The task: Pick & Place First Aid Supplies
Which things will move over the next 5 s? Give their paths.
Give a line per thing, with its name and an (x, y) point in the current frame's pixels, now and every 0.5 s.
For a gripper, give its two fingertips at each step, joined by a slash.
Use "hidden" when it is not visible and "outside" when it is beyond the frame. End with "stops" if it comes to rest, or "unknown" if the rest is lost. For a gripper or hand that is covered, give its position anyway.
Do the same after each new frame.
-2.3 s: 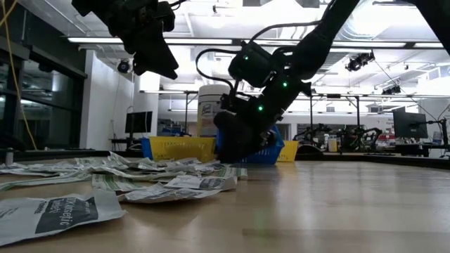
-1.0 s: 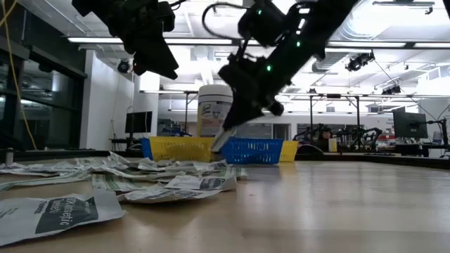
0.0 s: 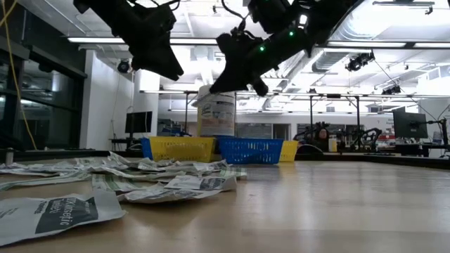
green and white wrapped bandage: (204, 98) (195, 83) (193, 72) (194, 62) (191, 63) (186, 98) (186, 120) hidden hidden hidden hidden
robot's left gripper: (178, 78)/(182, 73) (184, 72)/(187, 65) (185, 71)/(188, 63) (193, 57)/(193, 55) (191, 60)/(191, 60) (184, 105)/(184, 105) (187, 122)/(187, 122) (178, 133)/(178, 133) (167, 136)/(172, 135) (157, 123)/(161, 121) (151, 108)/(154, 107)
robot's right gripper: (212, 91)/(212, 91) (201, 76)/(201, 76) (201, 52)/(201, 52) (201, 47)/(201, 47) (201, 43)/(202, 47) (218, 46)/(224, 55) (225, 50)/(232, 59) (226, 52)/(234, 62) (228, 58)/(236, 68) (232, 70)/(241, 80) (230, 111)/(246, 125)

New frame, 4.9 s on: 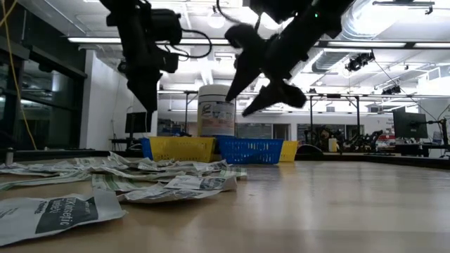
white antiseptic towelette packet: (200, 167) (200, 167) (200, 167) (199, 167) (197, 165) (199, 144) (243, 100) (243, 113) (243, 125) (243, 138) hidden
robot's left gripper: (151, 112)/(154, 110) (150, 96)/(151, 95) (148, 95)/(149, 94) (148, 95)/(149, 94) (148, 95)/(149, 94) (149, 95)/(150, 94) (149, 95)/(151, 94) (150, 95)/(152, 93) (154, 94)/(156, 92) stops
robot's right gripper: (228, 101)/(242, 114) (221, 134)/(241, 149) (210, 153)/(230, 169) (218, 161)/(229, 169) (223, 165)/(224, 165) (224, 128)/(224, 128) (255, 102)/(255, 102) (263, 117)/(263, 117) (255, 132)/(255, 132) (253, 133)/(256, 134) (246, 120)/(252, 125)

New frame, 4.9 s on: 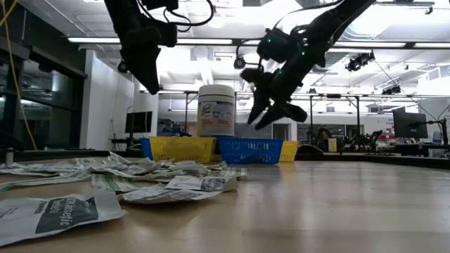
white antiseptic towelette packet: (195, 167) (195, 167) (195, 167) (195, 167) (195, 167) (194, 166) (194, 162) (209, 146) (238, 116) (250, 110) (248, 124)
robot's left gripper: (155, 94)/(157, 91) (155, 94)/(157, 91) (155, 94)/(157, 91) (154, 94)/(156, 91) (154, 94)/(155, 92) (154, 94)/(155, 91) (154, 94)/(156, 91) (155, 94)/(156, 91) (155, 93)/(157, 91) (158, 93)/(163, 89) (168, 89)/(176, 83)
robot's right gripper: (249, 124)/(256, 129) (238, 117)/(245, 123) (223, 139)/(231, 143) (215, 152)/(227, 157) (215, 155)/(227, 160) (213, 162)/(221, 166) (217, 165)/(217, 165) (230, 139)/(230, 139) (260, 105)/(260, 105) (265, 106)/(265, 106) (259, 121)/(259, 121)

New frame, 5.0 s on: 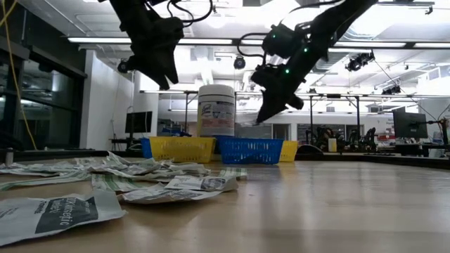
white antiseptic towelette packet: (248, 124) (245, 136) hidden hidden hidden hidden hidden hidden hidden hidden hidden
green and white wrapped bandage: (233, 173) (233, 173) (233, 173) (233, 173) (233, 173) (231, 173) (227, 172) (227, 155) (229, 77) (232, 26) (230, 20)
robot's left gripper: (168, 89)/(176, 83) (167, 89)/(177, 83) (166, 89)/(176, 83) (167, 89)/(175, 83) (164, 90)/(171, 85) (161, 92)/(168, 86) (160, 92)/(167, 87) (161, 92)/(167, 86) (187, 77)/(194, 66) (221, 39)/(226, 23) (225, 31)/(228, 18)
robot's right gripper: (259, 121)/(259, 121) (256, 130)/(256, 130) (254, 121)/(258, 125) (254, 97)/(252, 105) (250, 116)/(247, 120) (244, 164)/(241, 164) (243, 186)/(243, 184) (246, 162)/(246, 162) (239, 73)/(239, 73) (247, 27)/(247, 27) (241, 18)/(241, 18)

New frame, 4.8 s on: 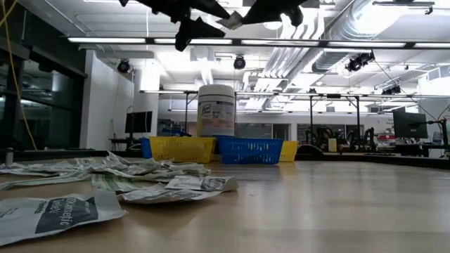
green and white wrapped bandage: (231, 21) (230, 18) (214, 52) (197, 85) (181, 121) (181, 129) hidden hidden hidden hidden hidden
robot's left gripper: (224, 34)/(229, 17) (226, 26)/(227, 25) (224, 31)/(224, 31) (184, 92)/(184, 92) (174, 124)/(174, 124) (172, 134)/(172, 135) (171, 125)/(169, 129) (167, 104)/(165, 107) (157, 87)/(156, 87) (132, 98)/(130, 97) (110, 96)/(109, 92)
robot's right gripper: (243, 22)/(243, 22) (241, 18)/(241, 18) (239, 11)/(243, 15) (258, 2)/(266, 9) (261, 10)/(269, 18) (262, 11)/(270, 20) (260, 10)/(268, 20) (251, 21)/(258, 36) (231, 56)/(236, 70) (220, 93)/(222, 113) (221, 139)/(224, 148)

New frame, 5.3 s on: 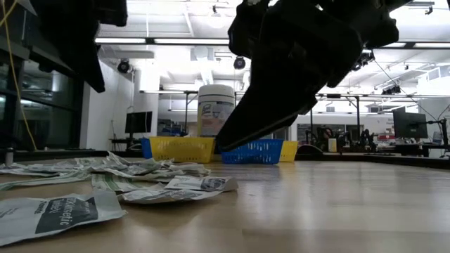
white antiseptic towelette packet: (202, 183) (202, 182) (203, 181) (203, 180) (205, 179) (259, 138) (269, 89) (264, 103) (260, 114) (256, 124) hidden
robot's left gripper: (103, 89)/(102, 83) (102, 86)/(101, 80) (103, 86)/(103, 80) (104, 86)/(104, 80) (105, 85)/(104, 80) (104, 85)/(104, 80) (110, 83)/(109, 79) (131, 70)/(131, 70) (137, 66)/(141, 62) (144, 60)/(151, 53) (143, 61)/(153, 52)
robot's right gripper: (218, 142)/(221, 147) (215, 168)/(218, 167) (217, 194)/(221, 189) (243, 217)/(243, 213) (240, 201)/(240, 201) (272, 138)/(272, 138) (282, 90)/(282, 90) (275, 100)/(275, 100) (270, 109)/(270, 109) (264, 119)/(264, 119) (256, 130)/(256, 130)

